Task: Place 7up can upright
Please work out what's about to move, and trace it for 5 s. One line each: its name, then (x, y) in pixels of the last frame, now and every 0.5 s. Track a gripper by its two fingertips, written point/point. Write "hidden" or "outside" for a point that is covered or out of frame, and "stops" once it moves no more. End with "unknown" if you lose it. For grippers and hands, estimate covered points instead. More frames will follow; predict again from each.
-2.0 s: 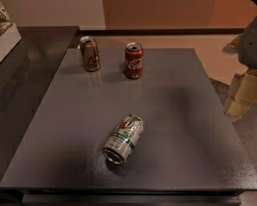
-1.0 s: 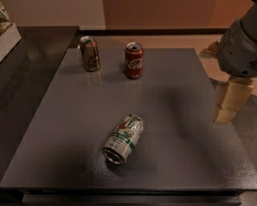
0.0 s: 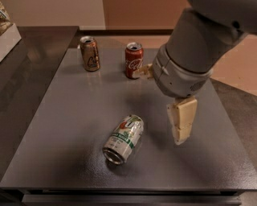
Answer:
silver and green 7up can: (123, 139) (123, 139) (123, 139) (123, 139) (123, 139) (123, 139) (123, 139) (121, 133) (119, 127) (117, 121) (116, 116)
robot gripper: (133, 74)/(178, 144) (111, 89)/(167, 150) (98, 105)/(162, 155) (97, 111)/(160, 155) (95, 116)/(159, 154) (98, 123)/(153, 151) (110, 130)/(140, 145) (109, 123)/(138, 139) (108, 116)/(137, 133) (106, 109)/(135, 127) (103, 103)/(134, 122)

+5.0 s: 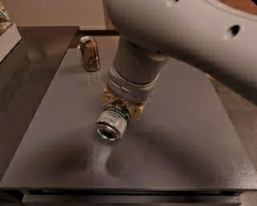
silver and green 7up can: (116, 116) (118, 112) (118, 103) (120, 95) (120, 89) (119, 85) (117, 82) (117, 80) (116, 80) (118, 78) (119, 78)
robot gripper: (103, 103)/(134, 122) (104, 101)/(136, 117) (103, 95)/(135, 107) (103, 89)/(134, 96) (103, 84)/(133, 89) (100, 80)/(129, 81) (100, 75)/(128, 75) (99, 74)/(127, 72) (98, 75)/(126, 72) (100, 72)/(127, 69) (103, 72)/(129, 67)

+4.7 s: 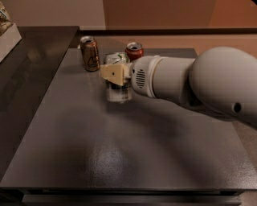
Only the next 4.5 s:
silver and green 7up can: (118, 78) (120, 79) (121, 82) (121, 87) (120, 91) (119, 94) (118, 96) (117, 98) (116, 100) (115, 101)
robot gripper: (101, 71)/(128, 68) (103, 73)/(130, 67) (105, 78)/(131, 70) (107, 84)/(132, 74) (106, 89)/(131, 77) (105, 93)/(129, 80) (104, 96)/(128, 82) (103, 98)/(127, 84) (102, 100)/(126, 86) (100, 101)/(125, 87)

